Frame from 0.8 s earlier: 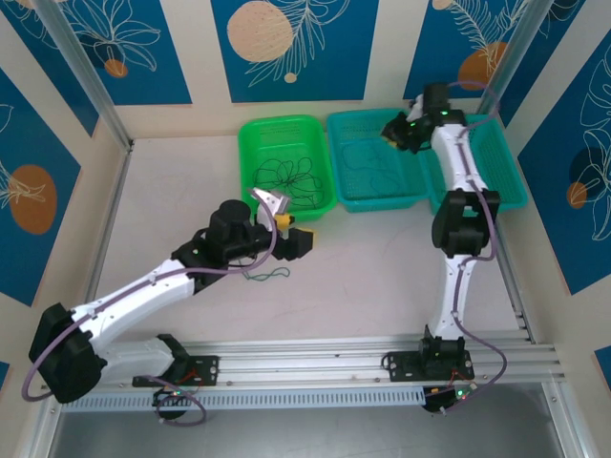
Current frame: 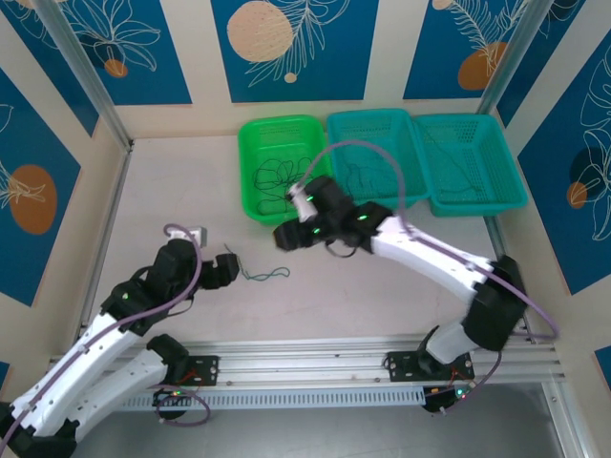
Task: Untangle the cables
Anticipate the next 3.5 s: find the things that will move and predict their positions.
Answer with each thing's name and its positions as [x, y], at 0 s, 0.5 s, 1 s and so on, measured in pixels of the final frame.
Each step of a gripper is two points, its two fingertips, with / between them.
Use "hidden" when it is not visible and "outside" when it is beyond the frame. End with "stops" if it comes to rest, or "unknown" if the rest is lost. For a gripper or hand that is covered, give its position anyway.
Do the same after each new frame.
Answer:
green cable: [260, 272] [258, 271] [257, 271] [258, 267] [271, 252] hidden [459, 174] [460, 174]
robot's left gripper: [203, 262]/[232, 259] [183, 289]/[212, 283] [196, 288]/[224, 288] [195, 285]/[222, 285] [241, 278]/[258, 287] [266, 232]/[281, 249] [254, 220]/[277, 232] [204, 217]/[236, 219]
robot's right gripper: [278, 236]/[295, 229] [249, 290]/[261, 276] [262, 271]/[265, 268] [242, 273]/[247, 267] [251, 260]/[251, 260] [331, 176]/[331, 176] [451, 122]/[451, 122] [438, 151]/[454, 160]

